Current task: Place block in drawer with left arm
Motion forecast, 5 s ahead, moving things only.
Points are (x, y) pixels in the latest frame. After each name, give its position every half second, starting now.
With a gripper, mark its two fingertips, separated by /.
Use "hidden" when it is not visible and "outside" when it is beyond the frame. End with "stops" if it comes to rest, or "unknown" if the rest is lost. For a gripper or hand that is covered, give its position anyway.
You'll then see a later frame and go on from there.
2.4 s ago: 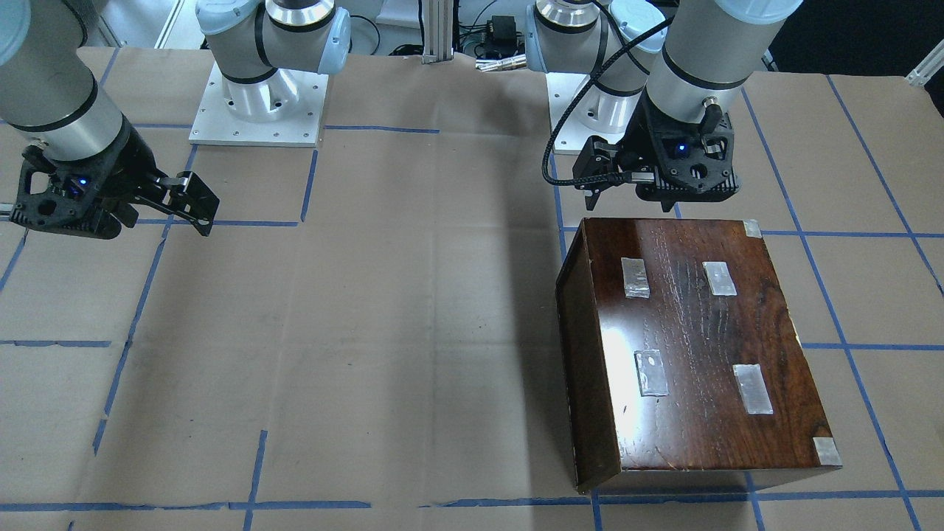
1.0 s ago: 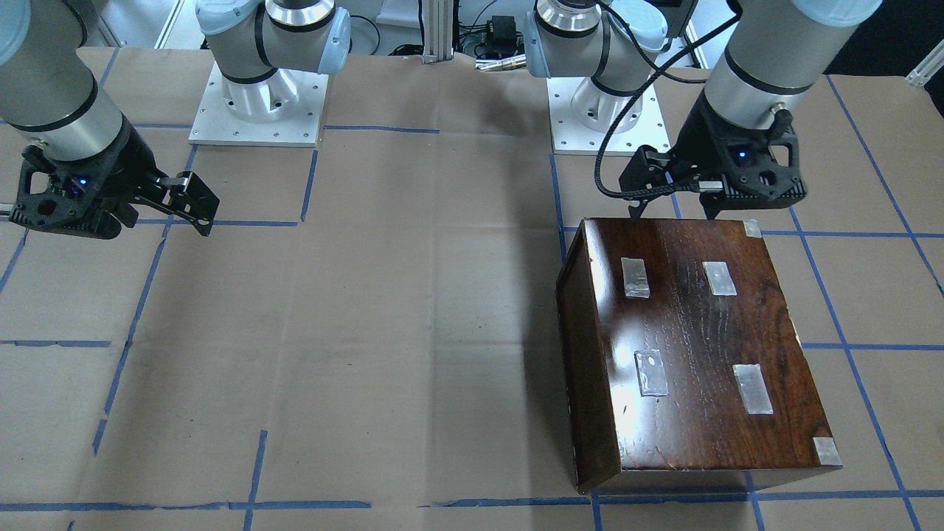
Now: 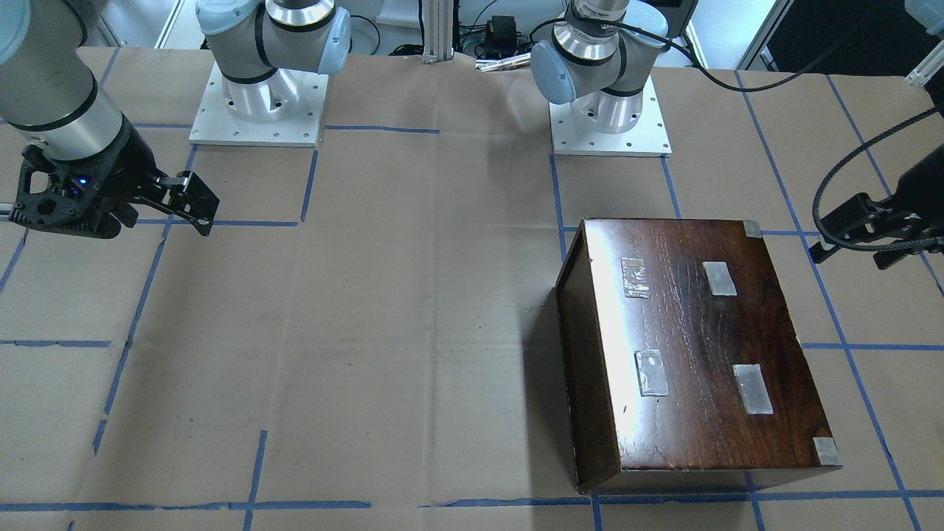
light wooden drawer: hidden hidden hidden hidden hidden hidden hidden hidden (730, 347) (745, 347) (760, 347)
robot's left gripper: (872, 263)/(812, 257) (898, 291)/(845, 280) (875, 306)/(830, 293) (839, 312)/(799, 298) (832, 324)/(793, 311) (821, 333)/(783, 320) (815, 343)/(778, 331) (825, 346)/(787, 334) (848, 339)/(808, 329) (873, 338)/(832, 328) (887, 341)/(845, 332)

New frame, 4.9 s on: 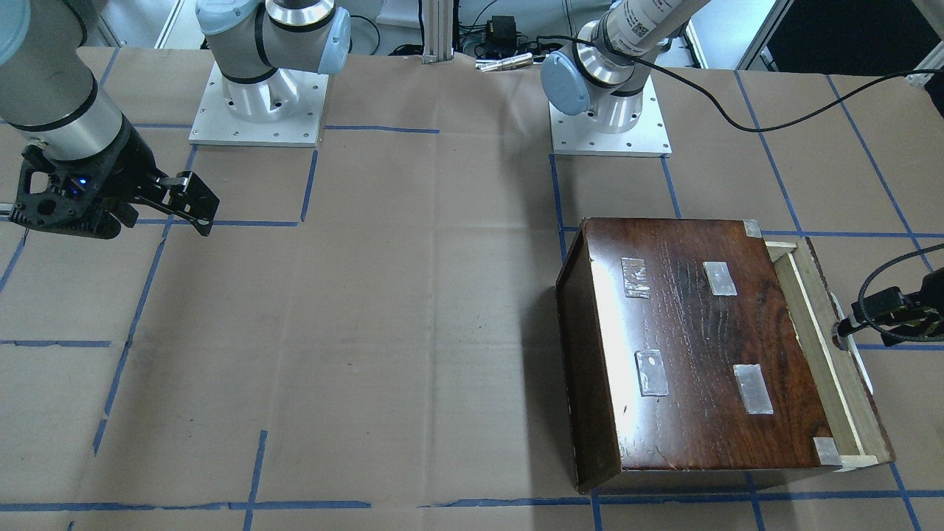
light wooden drawer: (755, 347) (771, 347) stops
robot's left gripper: (882, 341)/(840, 332) (902, 337)/(861, 328) (913, 335)/(869, 326) outside/(897, 327) outside/(929, 322) outside outside outside outside outside outside

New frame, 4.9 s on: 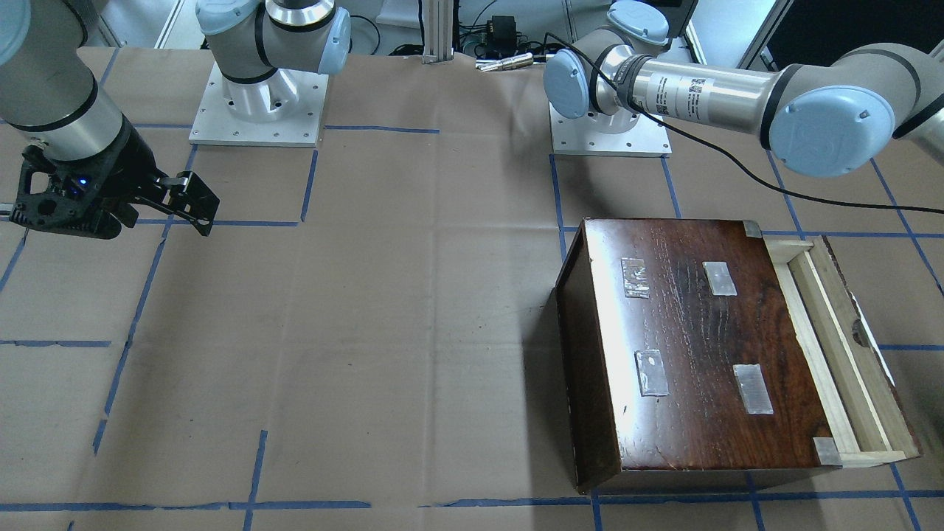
yellow block: hidden hidden hidden hidden hidden (900, 293) (853, 302) (830, 313) (811, 320) (807, 320) (802, 320)
robot's left gripper: outside outside outside outside outside (914, 293)/(883, 294) (863, 300)/(830, 300) (826, 311)/(794, 310) (825, 318)/(787, 318) (863, 307)/(806, 307) (872, 264)/(813, 265)

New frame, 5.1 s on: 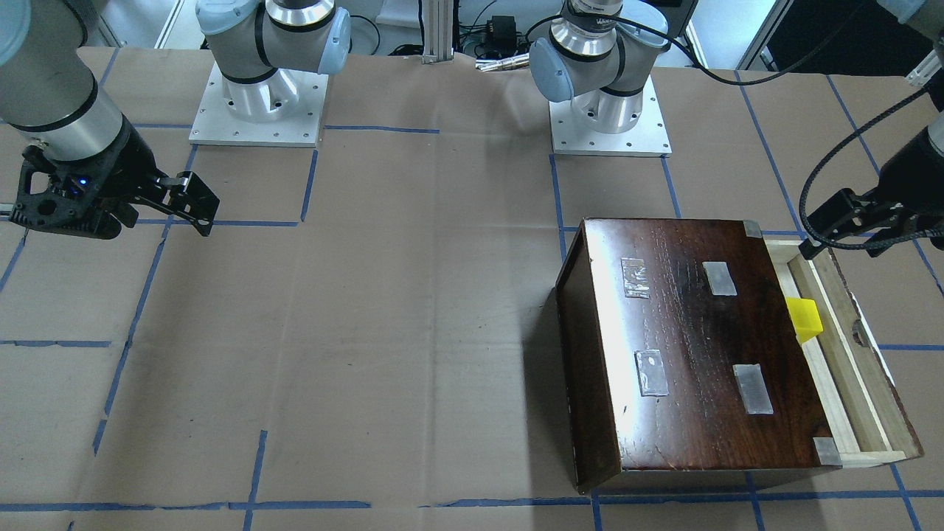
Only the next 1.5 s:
robot's left gripper: (862, 253)/(802, 255) (775, 236)/(713, 241) (699, 222)/(632, 227) (670, 217)/(603, 220)

